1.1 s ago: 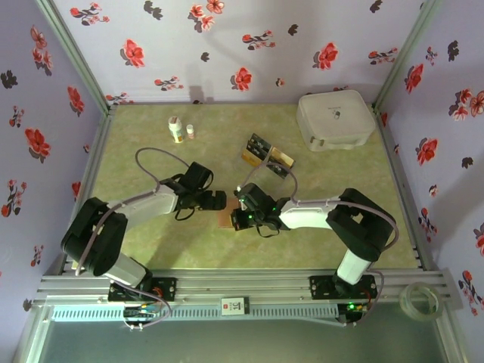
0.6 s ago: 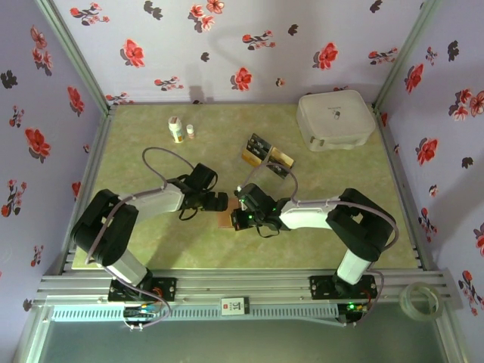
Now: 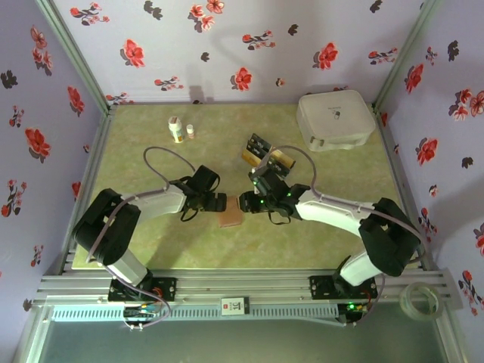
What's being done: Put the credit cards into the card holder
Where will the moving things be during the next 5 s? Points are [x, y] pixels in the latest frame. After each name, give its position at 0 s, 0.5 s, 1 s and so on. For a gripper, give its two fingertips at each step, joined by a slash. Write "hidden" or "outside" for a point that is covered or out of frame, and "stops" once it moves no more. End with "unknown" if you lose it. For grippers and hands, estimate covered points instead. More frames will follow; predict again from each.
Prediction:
robot's left gripper: [195, 201]/[220, 203] [196, 201]/[221, 203] [196, 201]/[221, 203] [196, 201]/[221, 203] [196, 201]/[221, 203] [196, 201]/[221, 202] [194, 201]/[219, 201] [193, 201]/[218, 201] [192, 200]/[217, 200] [184, 202]/[210, 200] [184, 205]/[210, 204]
robot's right gripper: [243, 203]/[252, 202] [244, 204]/[251, 203] [247, 202]/[248, 202] [240, 201]/[240, 201] [234, 205]/[234, 205] [231, 206]/[231, 206] [229, 206]/[229, 206] [228, 208]/[228, 208] [227, 208]/[227, 208] [225, 211]/[225, 211] [225, 211]/[225, 211]

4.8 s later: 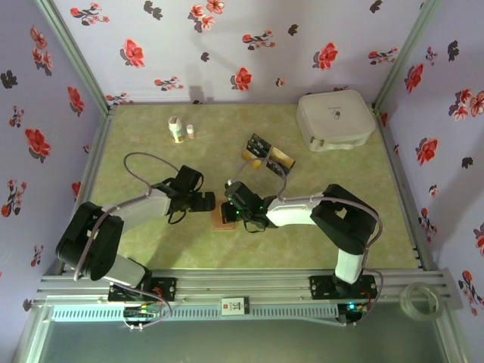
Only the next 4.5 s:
robot's left gripper: [184, 203]/[210, 202] [186, 208]/[211, 207] [185, 208]/[211, 207] [185, 208]/[210, 207] [185, 208]/[210, 207] [173, 191]/[199, 187] [127, 162]/[155, 153] [118, 176]/[145, 169] [133, 173]/[159, 171] [135, 170]/[161, 169]
robot's right gripper: [225, 211]/[225, 211] [224, 211]/[224, 211] [225, 211]/[225, 211] [228, 213]/[228, 213] [227, 211]/[235, 211] [254, 182]/[273, 184] [340, 157]/[366, 172] [347, 159]/[373, 171] [333, 174]/[359, 181] [330, 164]/[355, 170]

